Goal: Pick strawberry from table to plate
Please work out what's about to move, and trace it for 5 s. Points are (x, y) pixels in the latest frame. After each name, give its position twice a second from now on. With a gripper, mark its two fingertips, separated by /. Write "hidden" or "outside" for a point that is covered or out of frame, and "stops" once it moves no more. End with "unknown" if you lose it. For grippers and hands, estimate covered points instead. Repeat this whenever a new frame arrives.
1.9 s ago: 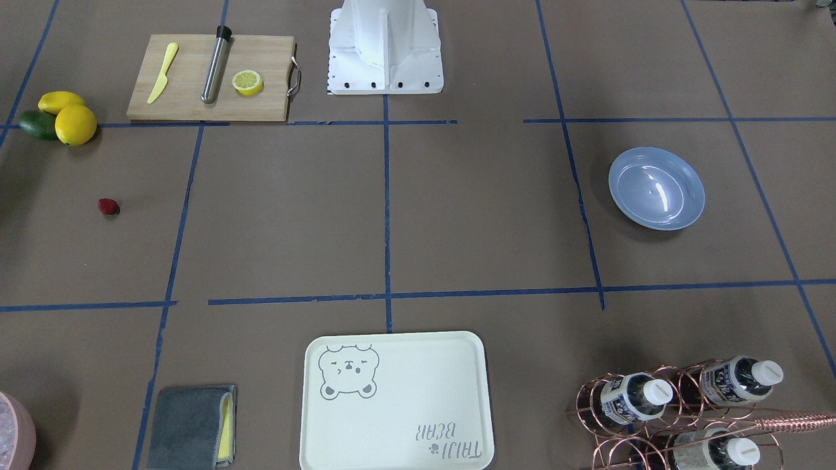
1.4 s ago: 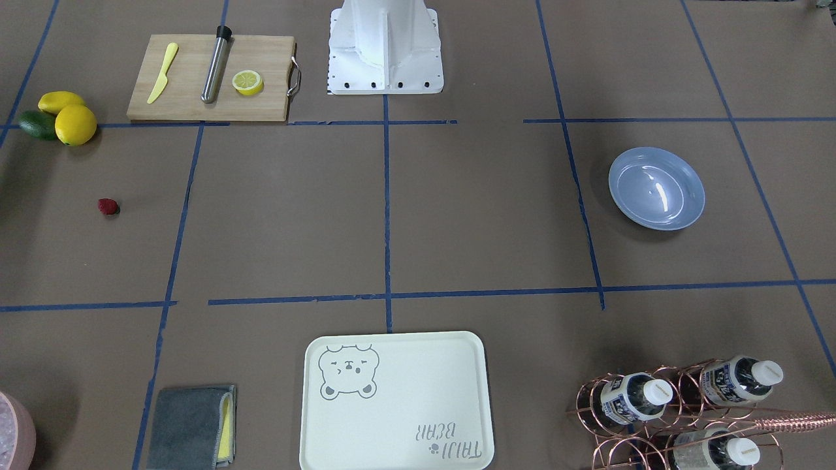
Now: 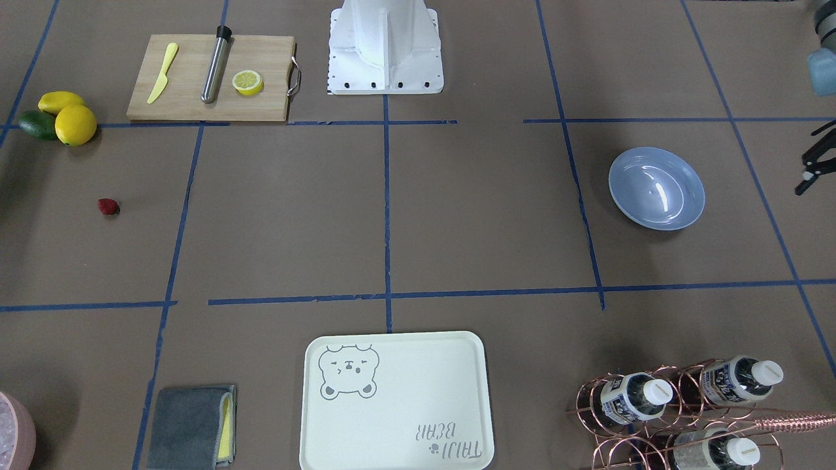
blue plate: (657, 188) (657, 188) (657, 188) (644, 185) (618, 179) (592, 174) (507, 183) (422, 191) (381, 195) stops
robot's left gripper: outside/(803, 194) (774, 202)/(733, 187) (729, 202)/(705, 195) (713, 199)/(693, 193) (691, 193)/(690, 193) (623, 190)/(622, 190) (499, 214)/(498, 214) (438, 202)/(437, 202) stops

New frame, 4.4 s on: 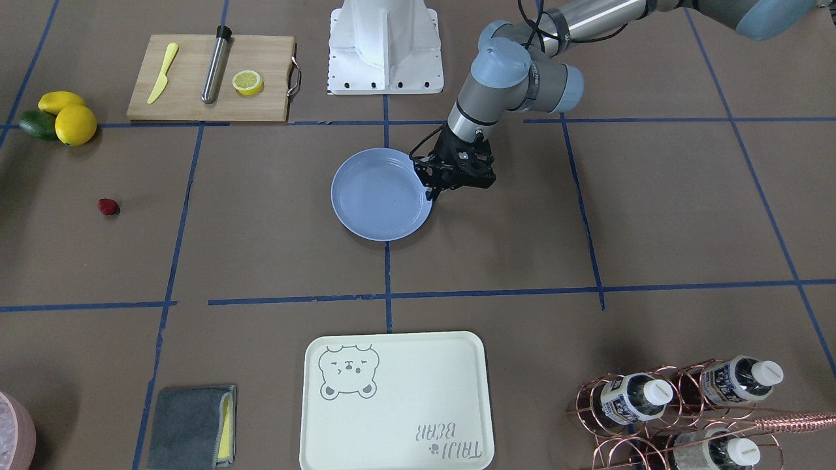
robot's left gripper: (433, 200)/(431, 200) (434, 200)/(431, 200) (458, 206)/(426, 201) (584, 238)/(534, 224) outside/(797, 230) outside outside outside stops
robot's right gripper: outside outside outside outside outside (24, 200)/outside (54, 190)/outside (88, 193)/(37, 200) (115, 198)/(66, 204) (125, 202)/(80, 207) (128, 209)/(92, 213)

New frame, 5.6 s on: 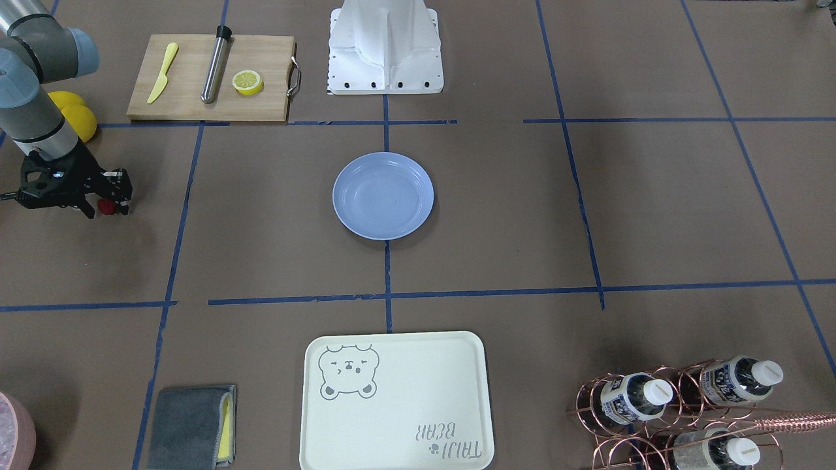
red strawberry: (108, 206) (108, 206) (136, 206) (219, 203) (302, 201) (364, 199) (371, 198) (378, 197) (384, 196) stops
robot's right gripper: (125, 212)/(93, 216) (122, 210)/(90, 214) (119, 211)/(97, 214) (190, 225)/(174, 228) (323, 214)/(307, 215) (382, 212)/(366, 211) (390, 208)/(376, 207) (387, 207)/(372, 205) (393, 204)/(376, 203) (404, 203)/(359, 201) (313, 252)/(259, 254)

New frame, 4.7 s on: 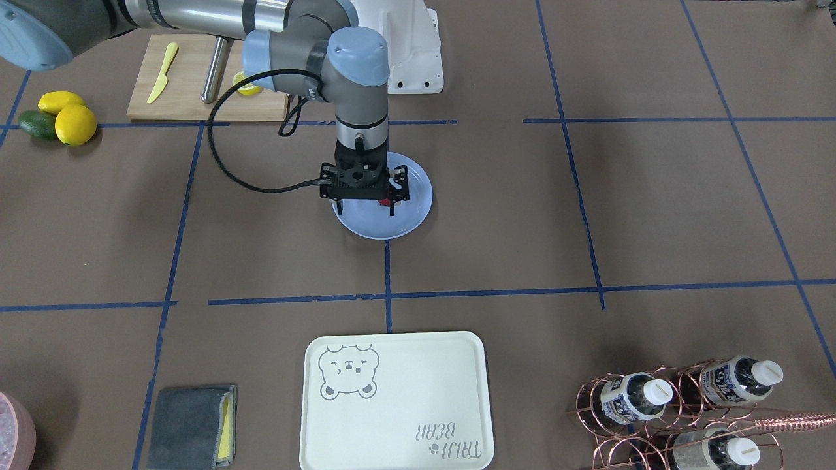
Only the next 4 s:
robot's right gripper: (385, 217)/(338, 216) (213, 277)/(153, 285) outside outside outside outside stops

